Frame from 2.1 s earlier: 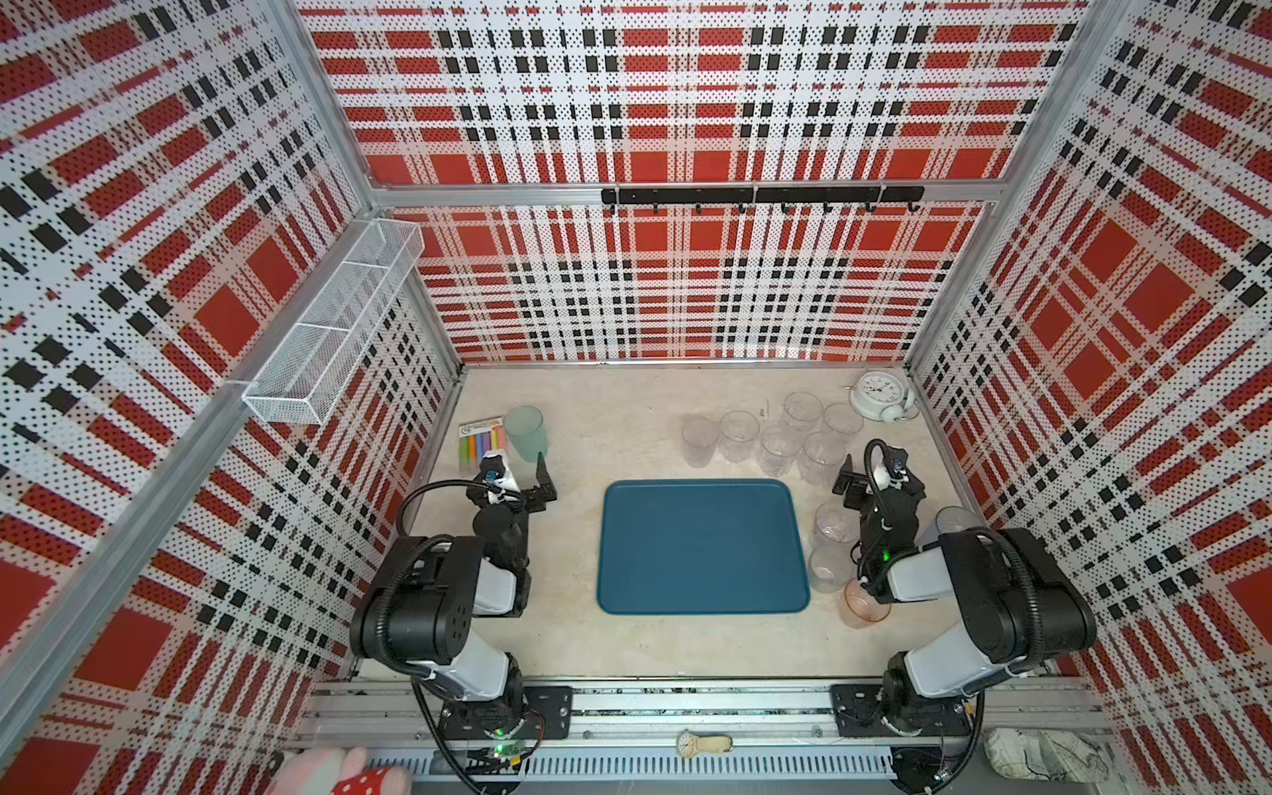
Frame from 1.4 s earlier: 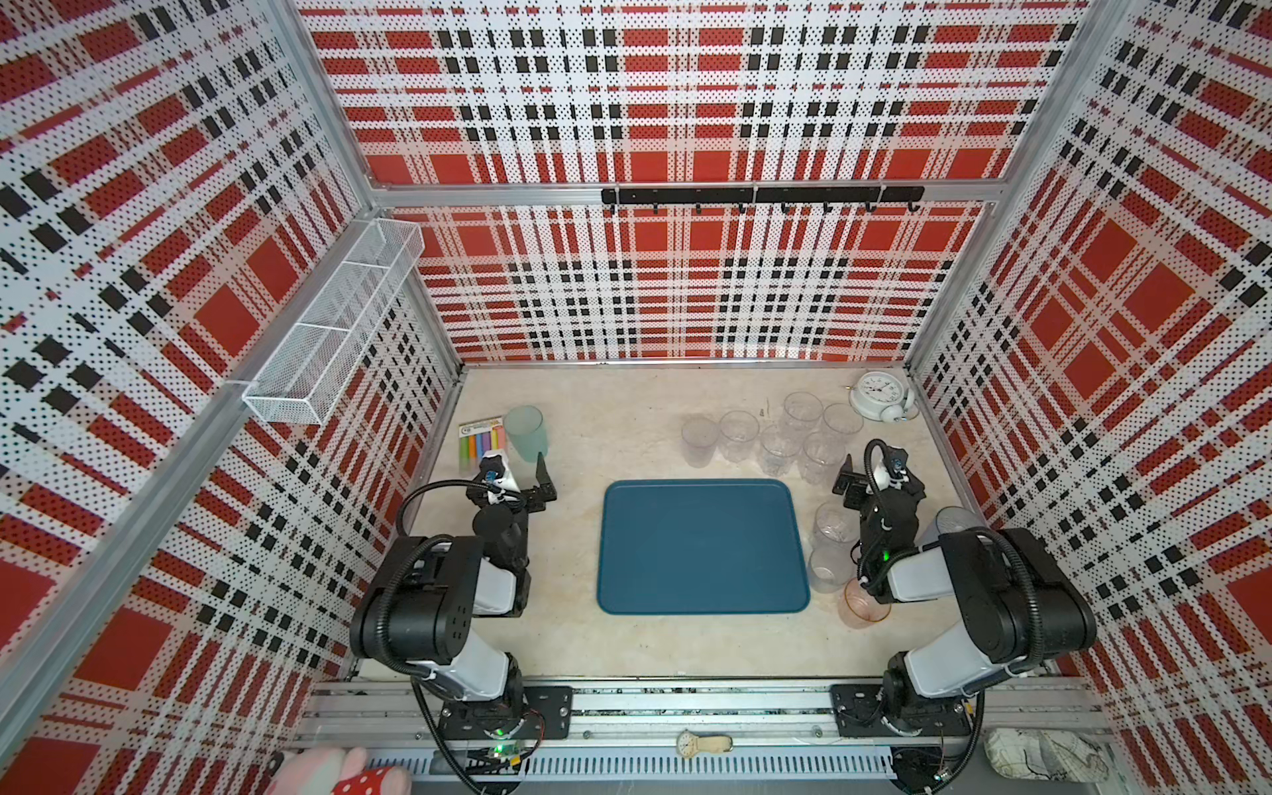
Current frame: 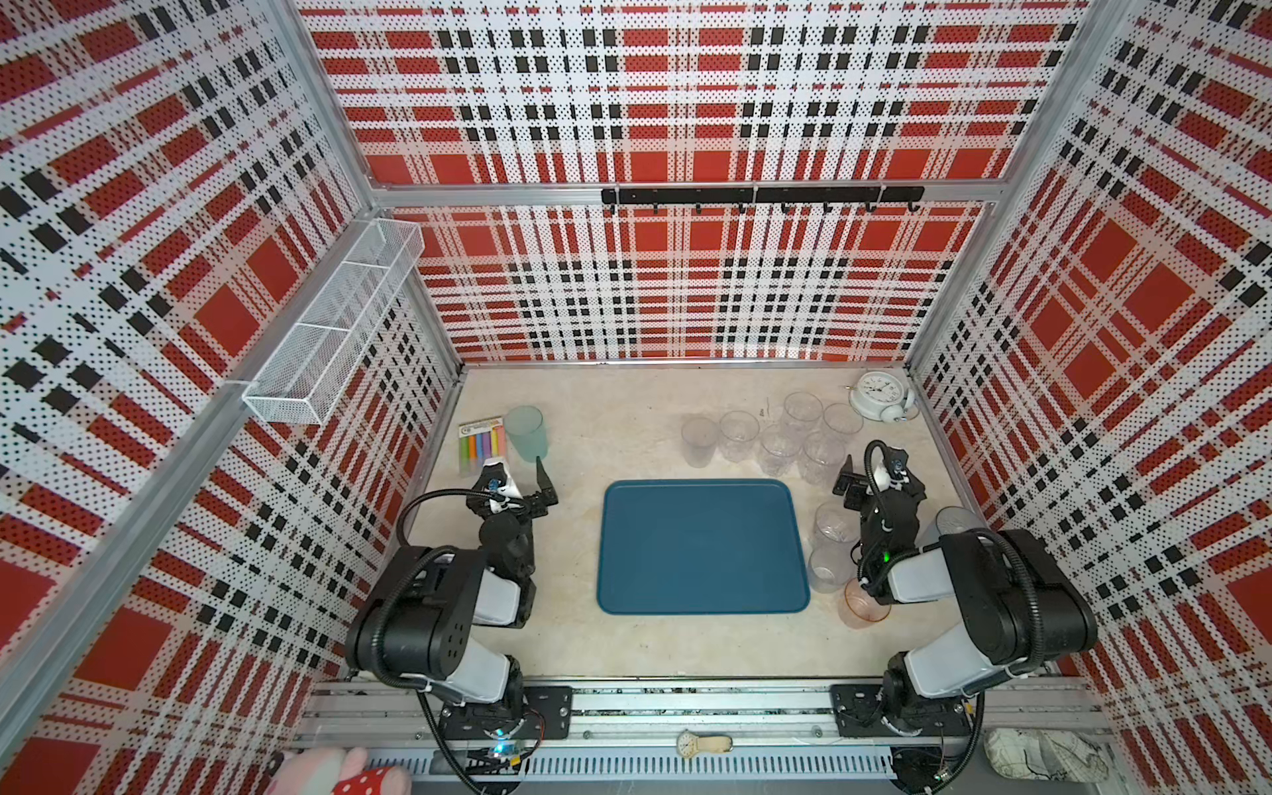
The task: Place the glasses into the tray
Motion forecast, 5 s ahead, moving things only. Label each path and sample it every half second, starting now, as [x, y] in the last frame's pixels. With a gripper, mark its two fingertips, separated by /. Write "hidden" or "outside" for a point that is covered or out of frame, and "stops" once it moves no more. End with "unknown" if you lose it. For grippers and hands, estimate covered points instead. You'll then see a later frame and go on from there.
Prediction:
robot's left gripper: [487, 471]/[537, 460] [485, 464]/[538, 448] [458, 451]/[507, 420] [478, 437]/[517, 410] [603, 444]/[644, 433] [650, 447]/[695, 442] [645, 449]/[692, 445] [596, 443]/[644, 433] [541, 435]/[588, 416] [474, 419]/[506, 393] [467, 428]/[502, 399]
robot's right gripper: [848, 458]/[899, 468] [863, 431]/[917, 449] [865, 437]/[906, 467] [787, 426]/[827, 447] [729, 440]/[768, 455] [716, 453]/[756, 467] [710, 459]/[749, 473] [728, 456]/[769, 470] [739, 467]/[779, 482] [722, 454]/[759, 470] [656, 467]/[694, 475]

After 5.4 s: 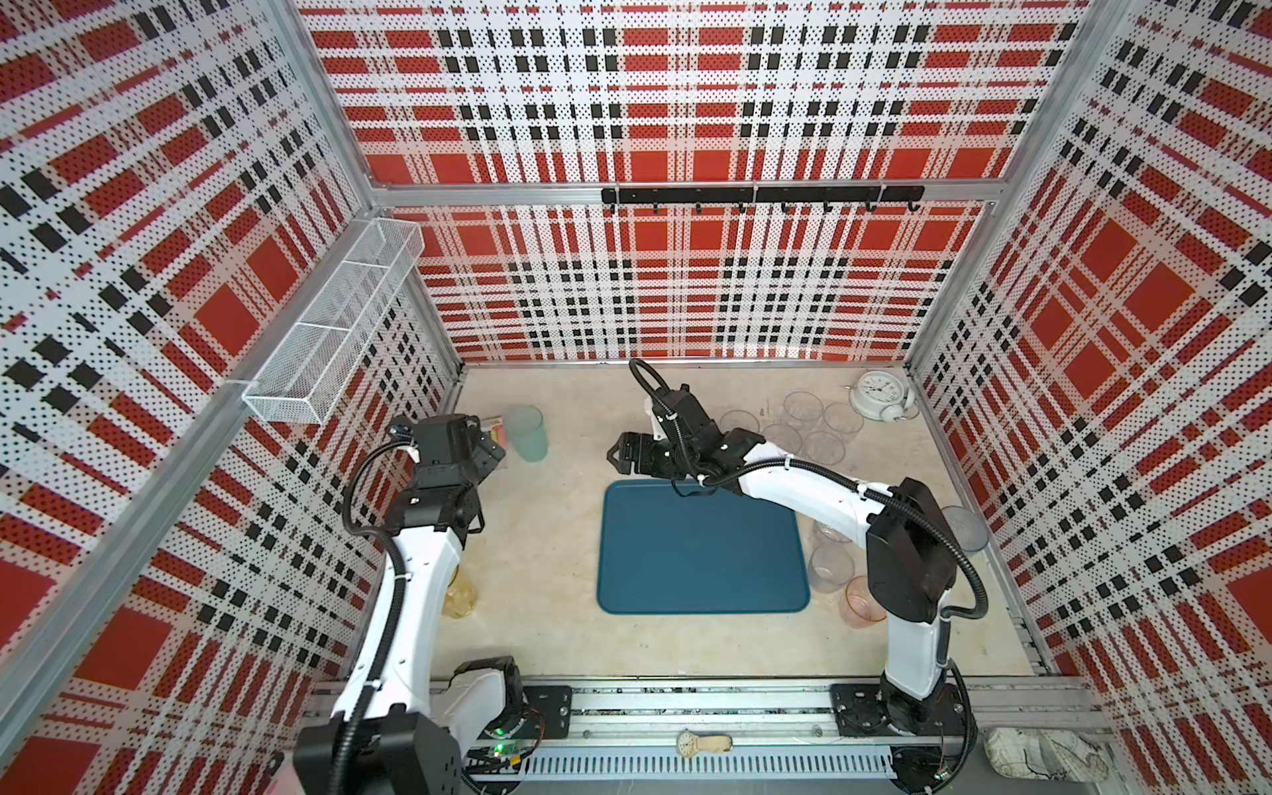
robot's left gripper: [443, 480]/[480, 441] [445, 530]/[477, 484] [466, 549]/[491, 505] [495, 535]/[506, 514] [488, 526]/[506, 497] [454, 545]/[473, 510] [448, 565]/[465, 527] [427, 574]/[445, 535] [429, 583]/[446, 547] [437, 570]/[443, 557] [458, 543]/[461, 538]
robot's right gripper: [607, 458]/[644, 463] [606, 468]/[643, 470] [608, 476]/[645, 479] [605, 481]/[641, 484] [600, 479]/[636, 482] [591, 483]/[628, 486] [588, 489]/[624, 492] [588, 492]/[624, 494] [592, 498]/[628, 500] [601, 510]/[638, 511] [601, 507]/[637, 509]

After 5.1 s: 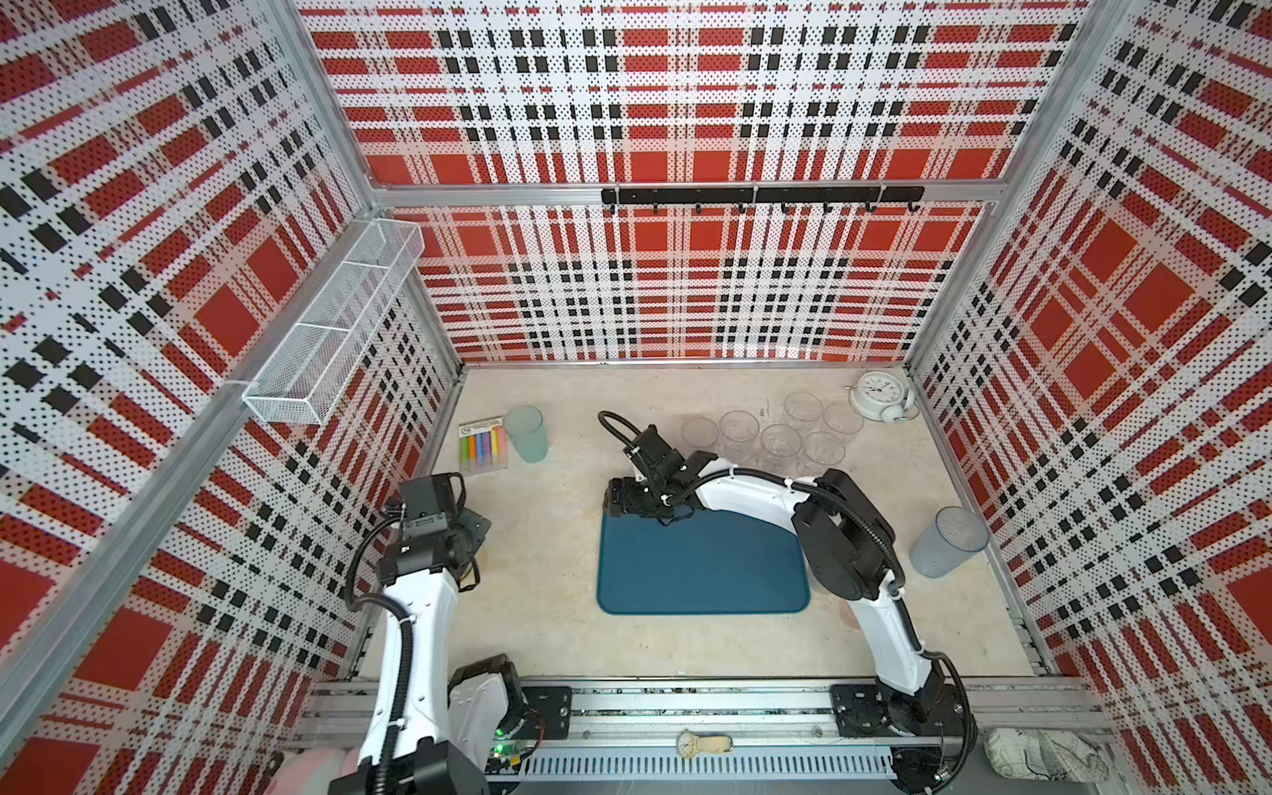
yellow glass: [443, 562] hidden hidden hidden [664, 493] [664, 491] [664, 491] [664, 491] [664, 491] [654, 486] [639, 474]
robot's left gripper: [466, 539]/[468, 535] [561, 489]/[564, 486] [651, 496]/[655, 495] [667, 500]/[671, 499] [671, 492]/[679, 492] [669, 484]/[683, 484] [675, 465]/[692, 465] [596, 444]/[627, 435] [583, 462]/[614, 452] [595, 464]/[624, 456] [567, 456]/[596, 443]
robot's right gripper: [603, 508]/[639, 510] [630, 480]/[665, 485] [693, 446]/[727, 458] [715, 467]/[749, 480] [698, 471]/[732, 483] [689, 479]/[723, 490] [691, 468]/[723, 479] [706, 449]/[727, 454] [680, 466]/[698, 467] [674, 473]/[680, 473] [660, 463]/[663, 462]

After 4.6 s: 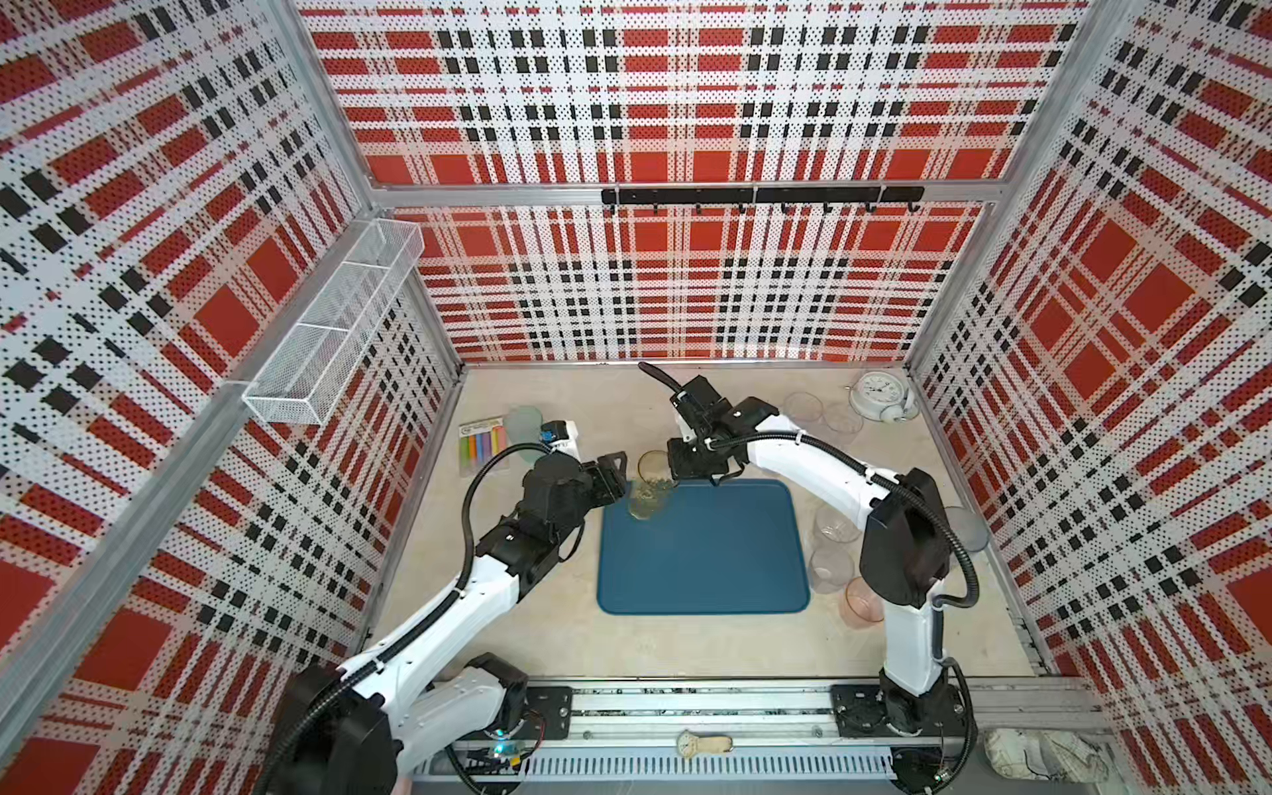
yellow glass: [652, 485] [636, 471] [632, 477] [628, 483] [619, 481] stops
robot's left gripper: [595, 464]/[624, 456] [552, 451]/[580, 437] [542, 450]/[568, 434] [544, 454]/[570, 439] [545, 456]/[570, 440] [539, 453]/[565, 437] [483, 415]/[508, 394] [477, 423]/[501, 404] [488, 415]/[514, 397] [551, 380]/[584, 369] [630, 389]/[664, 387]
robot's right gripper: [673, 473]/[677, 472] [657, 461]/[660, 460] [650, 467]/[653, 466] [647, 473]/[655, 471] [631, 469]/[644, 467] [619, 470]/[640, 468] [636, 443]/[663, 443] [662, 461]/[690, 461] [746, 437]/[774, 441] [889, 457]/[926, 475] [918, 494]/[959, 522]

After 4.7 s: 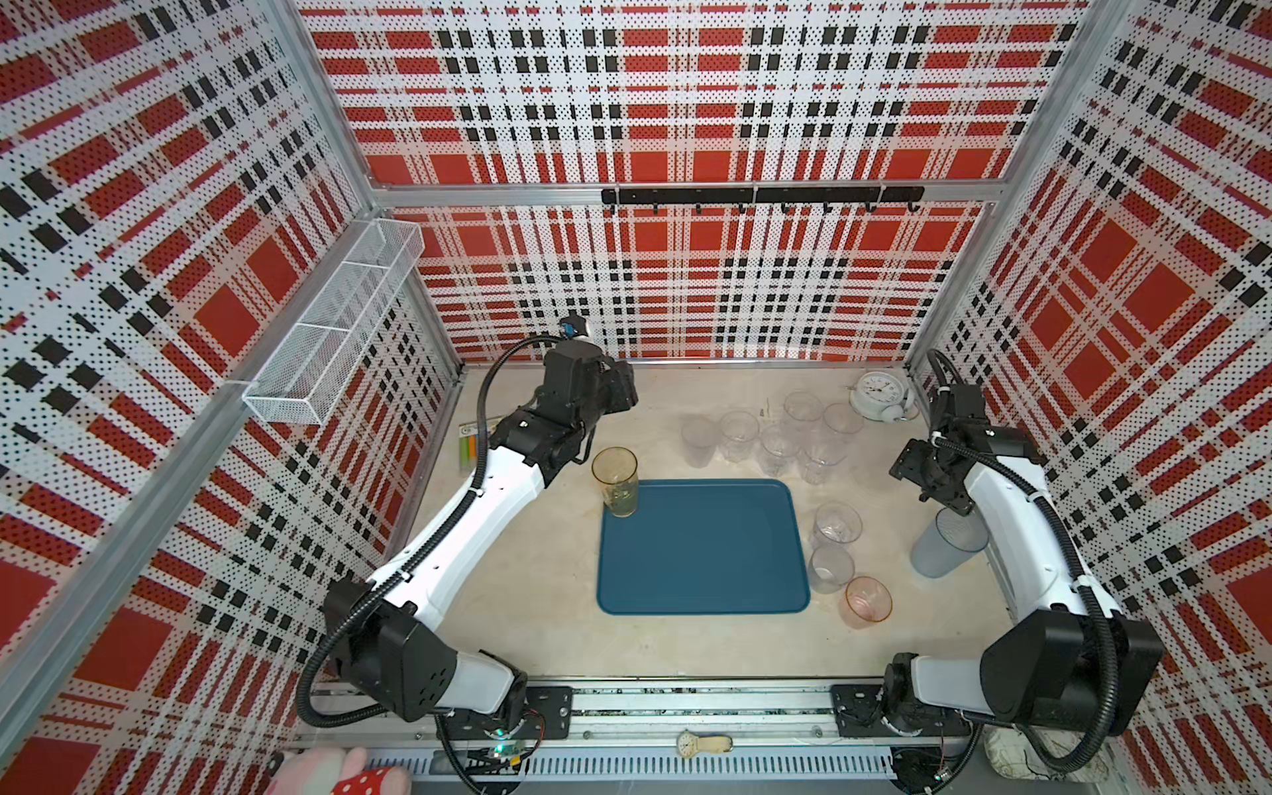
blue-gray glass: [948, 541] [948, 541] [946, 540] [945, 534] [922, 520] [803, 494] [707, 495] [662, 521] [645, 527] stops
robot's left gripper: [595, 376]/[630, 369] [631, 397]/[665, 396] [625, 405]/[659, 404] [625, 409]/[657, 407] [626, 413]/[658, 411] [578, 405]/[611, 396] [524, 407]/[556, 392] stops
robot's right gripper: [907, 473]/[951, 498] [912, 501]/[951, 528] [907, 506]/[937, 526] [916, 514]/[925, 519] [923, 504]/[928, 506] [825, 409]/[830, 409] [690, 508]/[694, 507] [639, 535]/[644, 533] [630, 535]/[635, 534] [613, 530]/[626, 525] [609, 514]/[629, 509]

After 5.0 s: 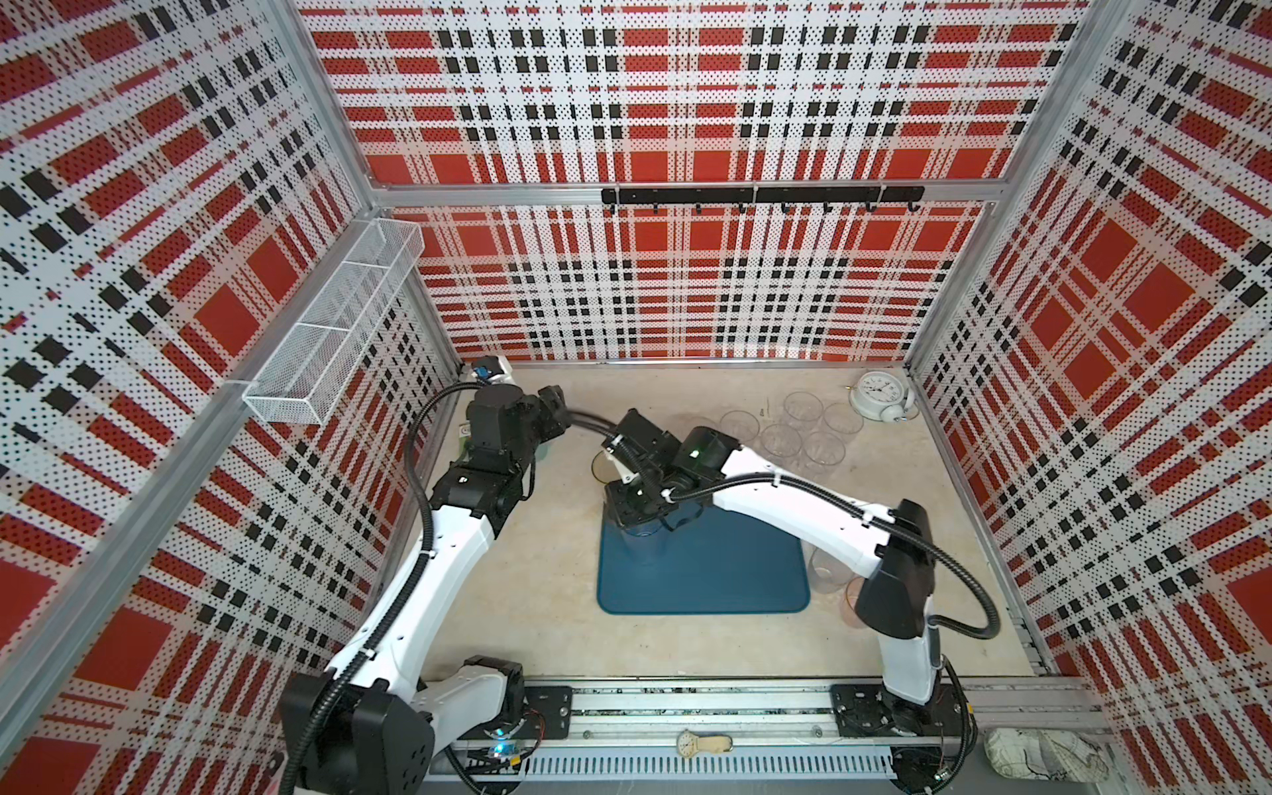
blue-gray glass: [642, 527] [642, 527] [642, 527] [643, 527] [640, 525] [626, 523] [622, 523] stops
robot's left gripper: [528, 405]/[561, 390] [572, 424]/[605, 412] [577, 451]/[608, 439] [577, 451]/[608, 439] [577, 451]/[608, 439] [579, 451]/[611, 440] [579, 451]/[610, 439] [563, 446]/[594, 433] [562, 446]/[593, 432] [558, 445]/[588, 430] [501, 438]/[525, 419]
robot's right gripper: [609, 514]/[629, 509] [674, 507]/[701, 520] [660, 513]/[681, 536] [657, 510]/[672, 536] [656, 503]/[666, 530] [637, 504]/[648, 531] [632, 504]/[643, 530] [630, 504]/[642, 530] [628, 502]/[640, 529] [636, 496]/[650, 525] [662, 483]/[679, 508]

